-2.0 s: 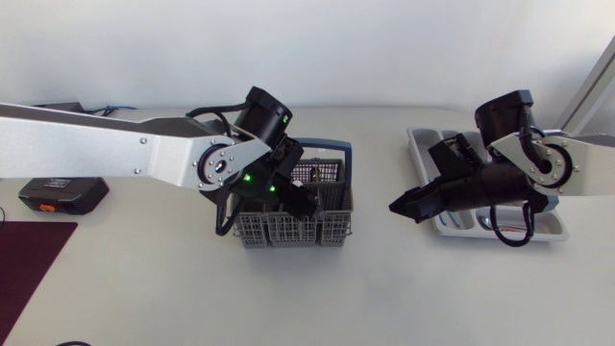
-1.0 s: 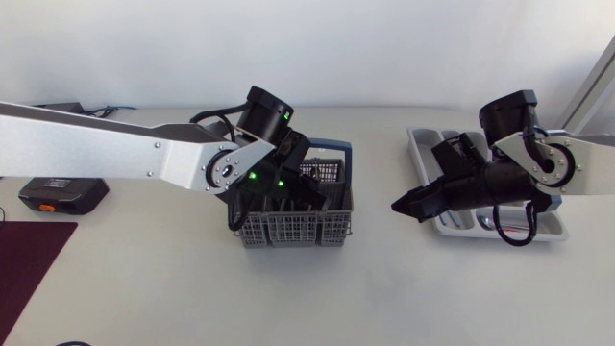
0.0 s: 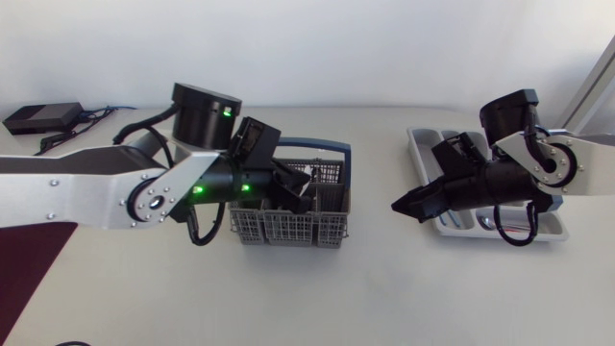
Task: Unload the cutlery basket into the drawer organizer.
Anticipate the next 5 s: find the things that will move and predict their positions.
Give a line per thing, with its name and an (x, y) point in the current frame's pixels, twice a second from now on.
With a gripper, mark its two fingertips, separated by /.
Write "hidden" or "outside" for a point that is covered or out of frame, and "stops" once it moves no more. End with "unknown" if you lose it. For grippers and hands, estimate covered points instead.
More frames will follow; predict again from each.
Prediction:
white plastic spoon: (307, 190) (325, 197) (343, 204) (354, 211) (356, 219) (382, 221) (444, 218) (506, 214) (528, 218) (521, 226) (519, 230)
robot's left gripper: (311, 177)/(311, 177) (320, 139)/(320, 139) (350, 164)/(350, 164) (364, 184)/(364, 184) (365, 190)/(365, 190) (346, 131)/(362, 137) (279, 130)/(303, 142) (265, 165)/(287, 183) (266, 169)/(288, 190) (262, 174)/(284, 195) (259, 182)/(281, 203)
robot's right gripper: (391, 210)/(410, 201) (392, 193)/(411, 180) (370, 212)/(383, 185) (346, 249)/(353, 218) (345, 242)/(346, 238) (353, 253)/(353, 253) (451, 230)/(451, 230) (515, 218)/(515, 218) (530, 224)/(530, 224) (530, 234)/(540, 219) (536, 229)/(560, 201)

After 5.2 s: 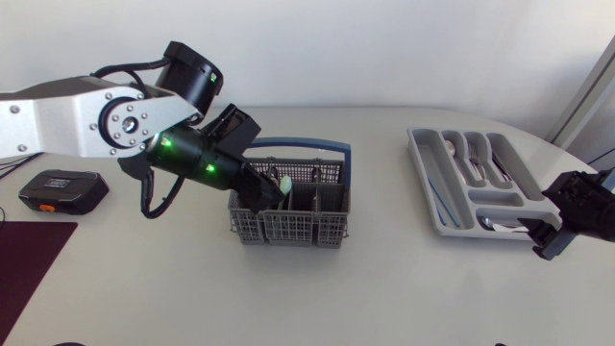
gray cutlery basket with blue handle: (290, 194) (290, 194) (290, 194) (290, 194) (293, 195) (297, 195) (300, 196) stops
light green plastic spoon: (282, 202) (282, 202) (282, 202) (282, 202) (282, 199) (283, 195) (283, 191) (301, 185) (325, 180) (347, 179) (348, 182)
small metal spoon: hidden hidden (276, 202) hidden hidden hidden hidden hidden hidden (288, 206) (288, 206)
robot's left gripper: (263, 180)/(285, 200) (271, 176)/(291, 191) (273, 174)/(287, 182) (278, 178)/(289, 185) (285, 180)/(293, 185) (294, 193)/(295, 194) (293, 191)/(294, 191) (289, 152)/(290, 152) (324, 131)/(324, 132) (359, 162)/(360, 163) (360, 164)/(360, 164)
robot's right gripper: (514, 223)/(540, 196) (458, 218)/(484, 194) (429, 212)/(457, 187) (424, 212)/(452, 188) (422, 212)/(450, 188) (422, 212)/(450, 188) (421, 212)/(449, 187) (417, 217)/(444, 191) (392, 210)/(415, 181) (341, 206)/(356, 179) (335, 200)/(339, 192)

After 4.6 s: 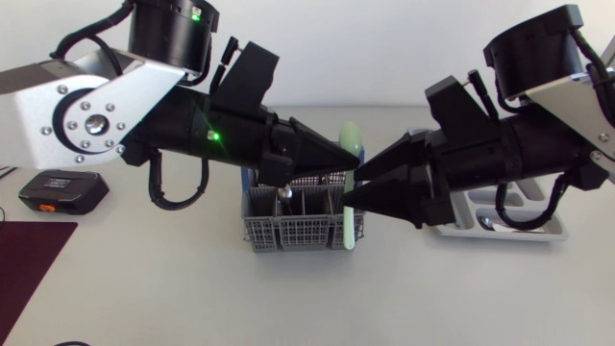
light green plastic spoon: (350, 183) (348, 182) (355, 192) (439, 204) (497, 212) (529, 216) (526, 216) (520, 219) (514, 224) stops
robot's left gripper: (360, 164)/(361, 164) (360, 163)/(361, 164) (344, 127)/(364, 141) (285, 92)/(314, 105) (264, 135)/(288, 157) (259, 150)/(283, 174) (262, 153)/(286, 177) (258, 159)/(282, 184) (248, 164)/(271, 189) (248, 169)/(270, 195) (234, 184)/(254, 209)
robot's right gripper: (337, 204)/(351, 179) (335, 199)/(337, 195) (345, 207)/(345, 207) (423, 221)/(423, 221) (512, 215)/(512, 215) (530, 218)/(530, 218) (530, 210)/(530, 210) (520, 227)/(526, 216) (509, 209)/(529, 179) (426, 204)/(448, 173) (343, 199)/(367, 173)

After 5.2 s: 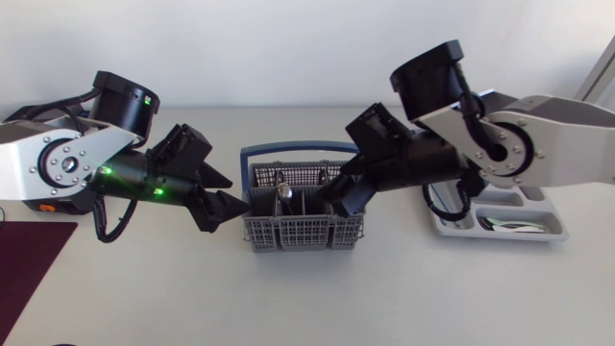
small metal spoon: (288, 206) (288, 206) (287, 205) (287, 204) (287, 204) (285, 203) (279, 205) (275, 207) (275, 206) (275, 201) (294, 175)
robot's left gripper: (232, 184)/(251, 210) (239, 190)/(255, 218) (248, 190)/(264, 220) (257, 193)/(273, 223) (262, 198)/(277, 227) (264, 197)/(279, 226) (265, 199)/(280, 227) (265, 199)/(280, 228) (263, 199)/(278, 228) (260, 199)/(276, 228) (255, 192)/(272, 222)
robot's right gripper: (316, 197)/(342, 173) (290, 199)/(316, 181) (280, 193)/(306, 178) (276, 199)/(295, 187) (280, 201)/(298, 190) (277, 199)/(291, 191) (272, 203)/(274, 202) (272, 203)/(272, 203) (271, 208)/(271, 208) (273, 198)/(273, 198) (276, 169)/(276, 169)

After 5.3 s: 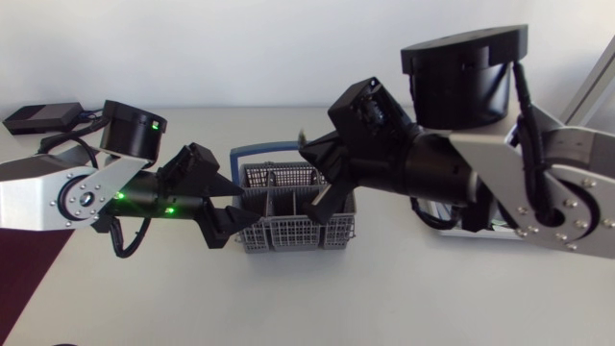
gray cutlery basket with blue handle: (293, 199) (293, 199) (293, 199) (293, 199) (293, 199) (293, 199) (293, 199) (300, 191) (303, 188) stops
small metal spoon: (307, 157) (408, 179) (480, 202) (496, 215) (512, 220) (518, 224) (519, 225) (519, 225) hidden hidden hidden
robot's left gripper: (244, 191)/(262, 220) (234, 195)/(252, 225) (226, 187)/(246, 218) (216, 184)/(236, 214) (208, 184)/(229, 214) (196, 179)/(218, 207) (210, 201)/(229, 226) (228, 190)/(246, 214) (236, 188)/(254, 211) (234, 185)/(252, 209) (212, 176)/(233, 201)
robot's right gripper: (300, 152)/(300, 152) (402, 176)/(402, 176) (468, 203)/(468, 203) (487, 219)/(487, 219) (502, 223)/(504, 218) (478, 202)/(496, 171) (378, 221)/(396, 192) (356, 216)/(375, 190) (361, 211)/(381, 186) (363, 211)/(384, 185) (384, 208)/(410, 179)

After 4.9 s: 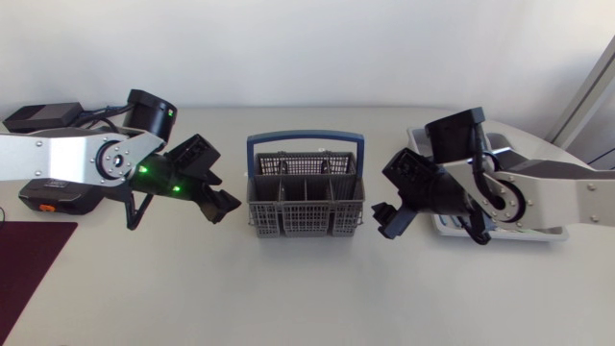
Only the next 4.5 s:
robot's left gripper: (221, 181)/(241, 205) (164, 145)/(198, 178) (104, 142)/(155, 169) (81, 172)/(137, 188) (82, 208)/(135, 214) (77, 210)/(131, 213) stops
robot's right gripper: (373, 211)/(397, 183) (430, 192)/(470, 159) (475, 192)/(532, 163) (481, 207)/(540, 195) (482, 215)/(537, 214) stops

